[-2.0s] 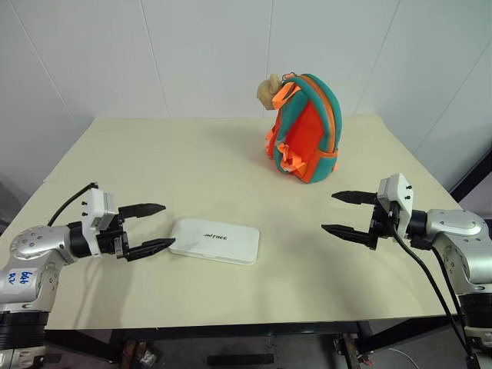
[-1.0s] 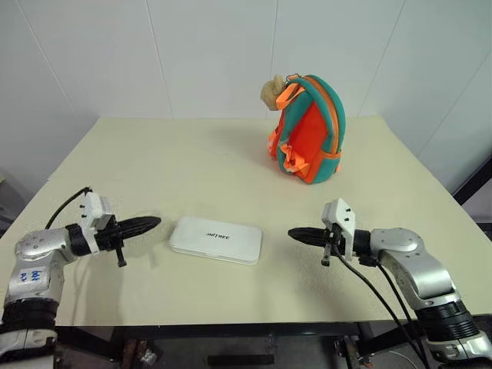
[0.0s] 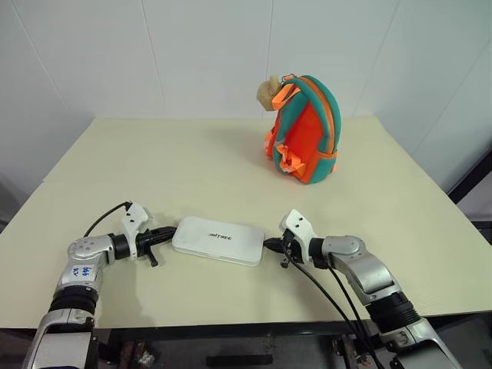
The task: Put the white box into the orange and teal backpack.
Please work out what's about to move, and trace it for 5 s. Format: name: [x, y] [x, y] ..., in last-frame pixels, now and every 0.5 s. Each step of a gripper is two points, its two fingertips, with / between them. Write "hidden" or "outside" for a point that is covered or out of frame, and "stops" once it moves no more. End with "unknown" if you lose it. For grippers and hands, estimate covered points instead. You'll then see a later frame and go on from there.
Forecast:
white box: [218, 241] [224, 241] [233, 242] [234, 241] [238, 241] [242, 241] [242, 241] [242, 241] [242, 241] [240, 239] [239, 238]
left gripper: [178, 228]/[177, 231] [182, 233]/[181, 236] [189, 240]/[188, 244] [189, 244]/[188, 247] [193, 241]/[192, 244] [191, 237]/[192, 242] [174, 232]/[180, 245] [190, 241]/[193, 241] [203, 238]/[212, 230] [207, 237]/[216, 229] [211, 236]/[219, 227]
right gripper: [263, 242]/[263, 244] [268, 237]/[268, 239] [273, 236]/[273, 238] [278, 231]/[278, 233] [284, 239]/[284, 241] [292, 237]/[290, 244] [307, 224]/[300, 242] [299, 227]/[288, 240] [297, 230]/[285, 242] [291, 232]/[279, 245] [285, 234]/[273, 247]

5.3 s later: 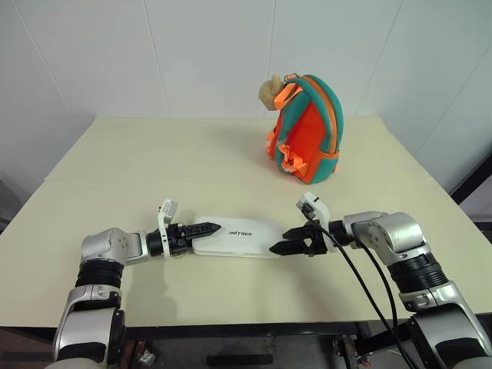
white box: [238, 237] [222, 228] [203, 215] [185, 201] [187, 203] [188, 207] [184, 206] [181, 205] [182, 205] [184, 205] [178, 197]
orange and teal backpack: [305, 129] [304, 129] [302, 128] [301, 128] [297, 128] [297, 128] [297, 128] [296, 128] [292, 128] [280, 130] [271, 143]
tan plush zipper charm: [269, 92] [268, 92] [266, 91] [264, 91] [260, 91] [260, 91] [260, 91] [259, 91] [256, 92] [246, 92] [242, 98]
left gripper: [213, 235]/[221, 227] [199, 230]/[205, 224] [181, 220]/[187, 214] [164, 211]/[168, 204] [166, 213]/[170, 206] [166, 216]/[171, 210] [163, 217]/[168, 211] [161, 216]/[165, 210] [161, 216]/[165, 210] [164, 216]/[168, 210] [156, 208]/[161, 201]
right gripper: [282, 235]/[269, 249] [295, 210]/[281, 221] [313, 178]/[299, 186] [331, 146]/[316, 151] [326, 141]/[305, 147] [324, 136]/[304, 140] [325, 136]/[308, 140] [322, 139]/[309, 142] [315, 143]/[306, 146] [300, 147]/[297, 149] [280, 163]/[277, 165]

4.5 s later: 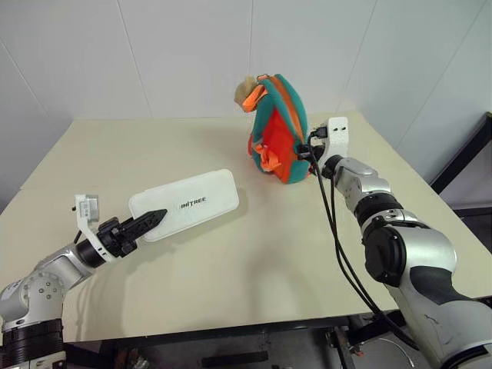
white box: [184, 205] [178, 197] [181, 201] [186, 204] [190, 204] [191, 204] [183, 206] [179, 209] [179, 210] [180, 213] [181, 214]
orange and teal backpack: [280, 130] [271, 143] [297, 151] [329, 165] [335, 169] [336, 170] [333, 168] [321, 165] [307, 164] [306, 163] [303, 162]
tan plush zipper charm: [246, 92] [242, 98] [258, 109] [279, 129] [283, 134] [284, 135] [282, 133] [273, 128] [263, 125] stops
left gripper: [164, 216]/[168, 210] [156, 208]/[161, 201] [160, 212]/[165, 206] [165, 214]/[170, 208] [170, 214]/[174, 208] [170, 213]/[174, 207] [162, 216]/[167, 210] [158, 218]/[163, 212] [159, 220]/[164, 214] [160, 222]/[164, 217] [161, 224]/[165, 218]
right gripper: [300, 147]/[297, 149] [280, 163]/[277, 165] [319, 172]/[317, 174] [367, 188]/[365, 190] [384, 191]/[370, 203] [346, 188]/[328, 201] [314, 172]/[294, 182] [301, 159]/[279, 167] [283, 157]/[261, 163] [281, 157]/[260, 162] [272, 163]/[249, 169]

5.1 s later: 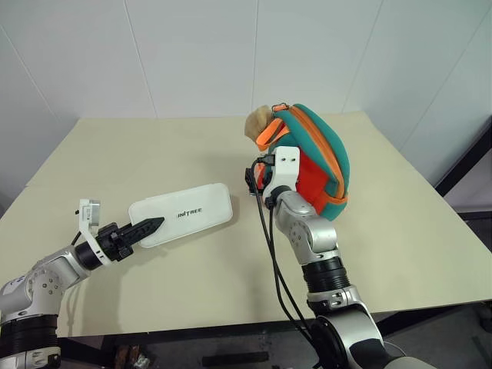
white box: [181, 214] [182, 215] [177, 215] [159, 215] [141, 215] [150, 179] [151, 142] [163, 155] [158, 178] [179, 201] [233, 195]
orange and teal backpack: [303, 162] [304, 160] [304, 158] [288, 186] [271, 215] [273, 216] [273, 216] [272, 215] stops
tan plush zipper charm: [259, 125] [261, 119] [260, 116] [245, 165] [230, 213] [234, 214] [233, 215] [230, 212] [230, 210] [230, 207] [226, 206]
left gripper: [161, 224]/[165, 218] [161, 224]/[166, 219] [156, 224]/[161, 218] [140, 224]/[143, 218] [123, 224]/[126, 219] [126, 192]/[129, 186] [119, 163]/[121, 155] [132, 177]/[136, 172] [132, 196]/[136, 197] [153, 209]/[157, 217] [208, 193]/[210, 206]
right gripper: [270, 165]/[247, 171] [274, 154]/[253, 158] [269, 149]/[261, 151] [268, 196]/[263, 201] [266, 244]/[266, 251] [265, 246]/[266, 252] [262, 245]/[263, 251] [259, 244]/[260, 249] [259, 244]/[260, 249] [258, 244]/[259, 248] [254, 244]/[255, 248]

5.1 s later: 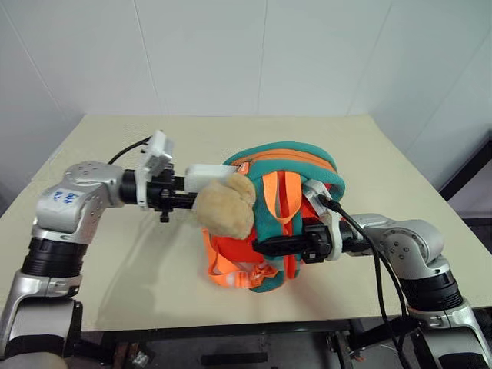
orange and teal backpack: [275, 213] [269, 215] [263, 217] [261, 218] [261, 218] [261, 218] [260, 218] [259, 218] [259, 217] [258, 217] [254, 218]
tan plush zipper charm: [224, 206] [217, 208] [211, 212] [215, 214] [217, 214] [231, 217] [228, 221] [238, 221] [234, 214] [228, 207] [164, 202]
left gripper: [220, 188]/[222, 203] [225, 190]/[224, 212] [218, 189]/[215, 218] [183, 173]/[184, 204] [192, 184]/[191, 216] [223, 197]/[222, 228] [221, 200]/[217, 230] [228, 209]/[214, 244] [241, 204]/[246, 238] [235, 205]/[238, 221] [168, 198]/[172, 211]
right gripper: [253, 244]/[254, 248] [251, 244]/[252, 249] [248, 244]/[249, 249] [248, 244]/[248, 248] [247, 243]/[248, 248] [246, 243]/[247, 248] [245, 243]/[246, 248] [243, 243]/[244, 248] [241, 242]/[242, 247] stops

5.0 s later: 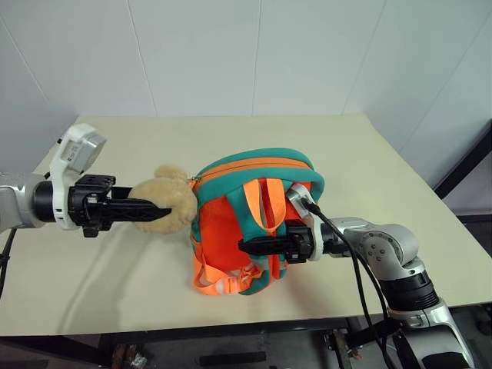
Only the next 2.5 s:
orange and teal backpack: [254, 218] [243, 216] [254, 217] [256, 218] stops
tan plush zipper charm: [164, 202] [148, 231] [178, 247] [177, 249] [176, 252] [175, 254]
left gripper: [168, 198]/[172, 211] [152, 227]/[155, 236] [184, 244]/[189, 251] [167, 231]/[174, 249] [150, 219]/[160, 246] [141, 205]/[152, 238]
right gripper: [238, 244]/[239, 248] [235, 243]/[236, 248] [234, 241]/[235, 245] [273, 234]/[271, 249] [311, 226]/[307, 253] [351, 216]/[346, 251]

